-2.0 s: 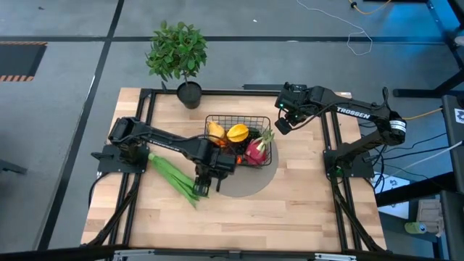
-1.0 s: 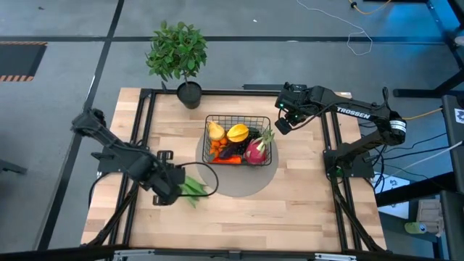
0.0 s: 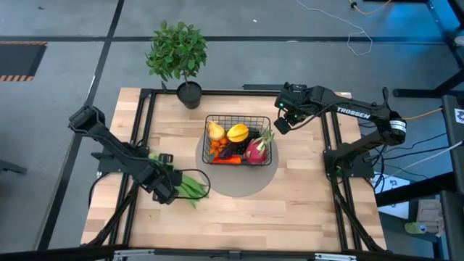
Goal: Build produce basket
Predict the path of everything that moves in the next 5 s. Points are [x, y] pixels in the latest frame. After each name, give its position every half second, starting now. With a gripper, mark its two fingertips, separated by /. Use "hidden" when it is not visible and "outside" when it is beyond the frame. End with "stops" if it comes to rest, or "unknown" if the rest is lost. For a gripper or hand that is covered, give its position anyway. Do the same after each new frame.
green corn in husk: [176, 179] [176, 177] [173, 182] [179, 184] [185, 186] [196, 183] [227, 157] [241, 152] [252, 151] stops
robot's left gripper: [173, 173]/[172, 180] [174, 169]/[173, 176] [170, 179]/[169, 186] [170, 182]/[169, 188] [179, 186]/[179, 186] [189, 185]/[189, 185] [214, 148]/[214, 148] [232, 118]/[232, 118] [233, 125]/[233, 125] [230, 134]/[230, 135] [251, 145]/[249, 153]
robot's right gripper: [289, 119]/[291, 117] [289, 119]/[291, 117] [289, 119]/[291, 117] [289, 119]/[291, 117] [289, 119]/[291, 117] [289, 119]/[291, 117] [303, 102]/[305, 101] [313, 102]/[316, 101] [312, 120]/[314, 119] [303, 156]/[305, 154] [302, 160]/[303, 158]

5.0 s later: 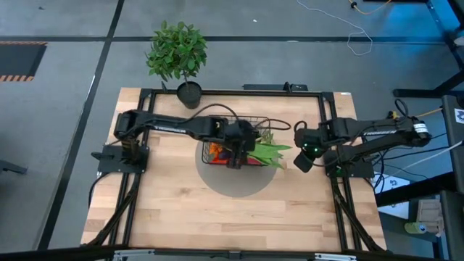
green corn in husk: [252, 149] [251, 148] [250, 145] [247, 142] [243, 141] [239, 140] stops
robot's left gripper: [251, 145]/[249, 153] [254, 146]/[253, 158] [254, 143]/[253, 151] [251, 132]/[251, 132] [246, 125]/[246, 125] [244, 132]/[244, 132] [244, 138]/[244, 139] [244, 136]/[246, 143] [238, 133]/[241, 142] [225, 127]/[227, 137] [189, 125]/[193, 136]
robot's right gripper: [302, 160]/[303, 158] [302, 160]/[303, 159] [301, 160]/[302, 158] [301, 159]/[302, 158] [301, 160]/[302, 158] [301, 160]/[302, 158] [301, 160]/[302, 158] [301, 160]/[302, 158] [301, 160]/[302, 158] [300, 159]/[302, 157] [293, 164]/[294, 162]

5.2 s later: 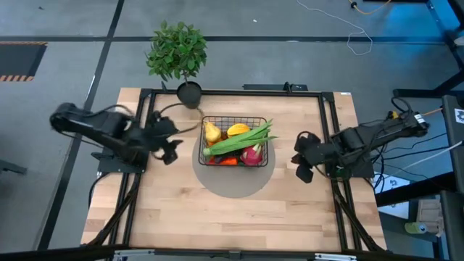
robot's left gripper: [180, 130]/[184, 140] [185, 142]/[184, 151] [187, 146]/[186, 155] [188, 151]/[186, 160] stops
robot's right gripper: [292, 162]/[292, 160] [283, 164]/[283, 162] [281, 172]/[280, 169] [280, 172]/[279, 169] [275, 160]/[274, 158] [288, 164]/[288, 161] [294, 163]/[293, 160] stops

